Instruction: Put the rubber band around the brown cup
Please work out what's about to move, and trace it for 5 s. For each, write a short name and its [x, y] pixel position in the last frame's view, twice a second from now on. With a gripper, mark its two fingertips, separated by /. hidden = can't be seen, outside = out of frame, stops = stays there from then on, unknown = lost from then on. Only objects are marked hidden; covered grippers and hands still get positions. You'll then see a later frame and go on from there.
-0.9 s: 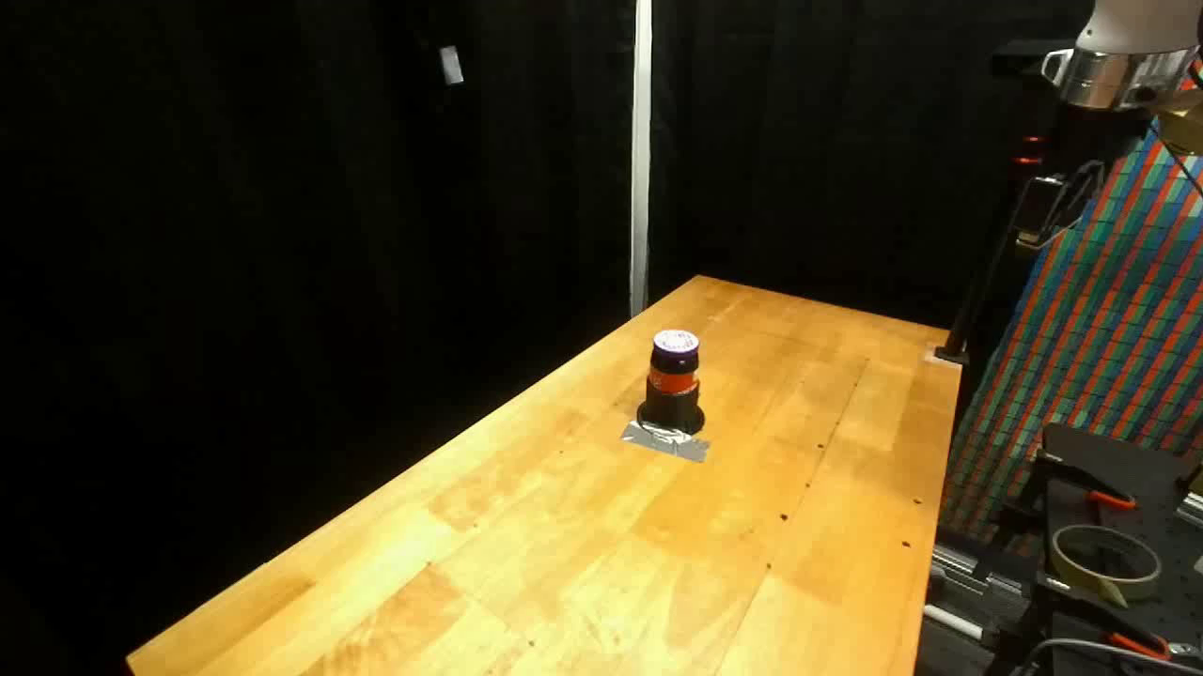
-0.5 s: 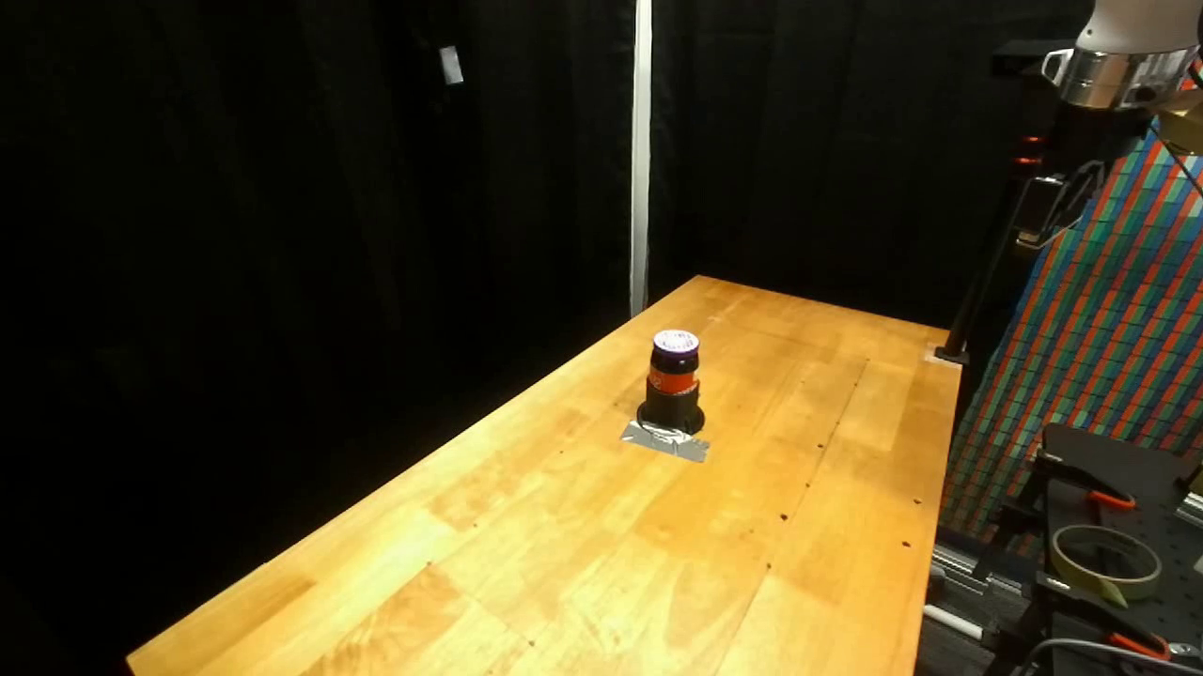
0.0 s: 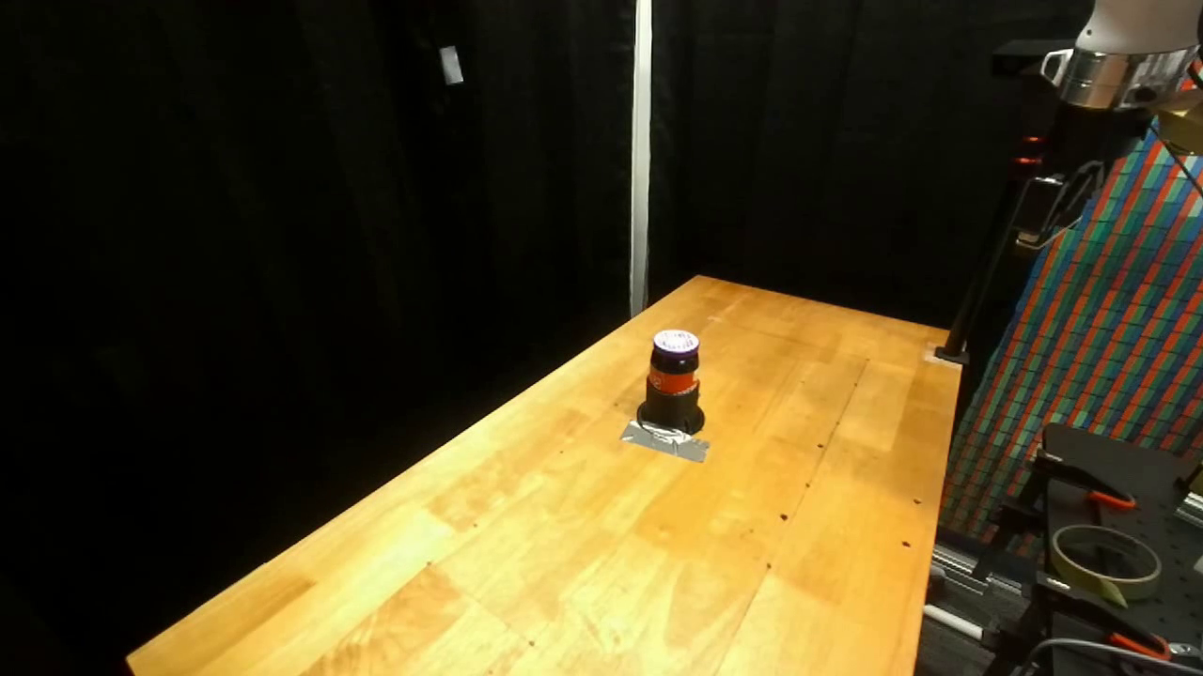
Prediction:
thin rubber band: [1024, 233] [949, 243] [849, 272] [748, 302] [682, 323] [662, 336] [665, 343] [678, 349] [686, 356] [692, 359] [697, 359]
gripper: [1061, 224]/[1024, 253] [974, 239]/[945, 267] [827, 259]/[795, 290] [738, 290]/[704, 319] [696, 311]/[660, 336] [678, 329]/[639, 350] [682, 341]/[643, 362] [698, 340]/[664, 366] [714, 352]/[686, 378] [727, 357]/[701, 384] [729, 366]/[714, 380]

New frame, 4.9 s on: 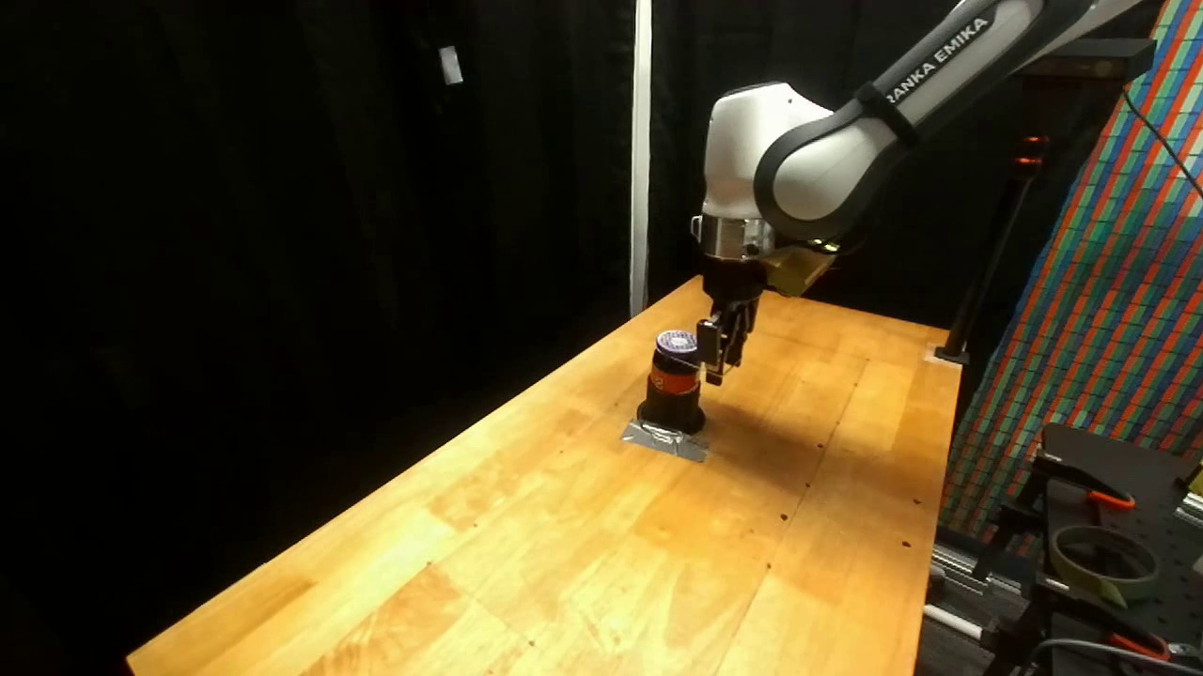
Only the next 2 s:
gripper: [733, 363]/[714, 383] [726, 369]/[722, 372] [740, 355]/[739, 355] stops

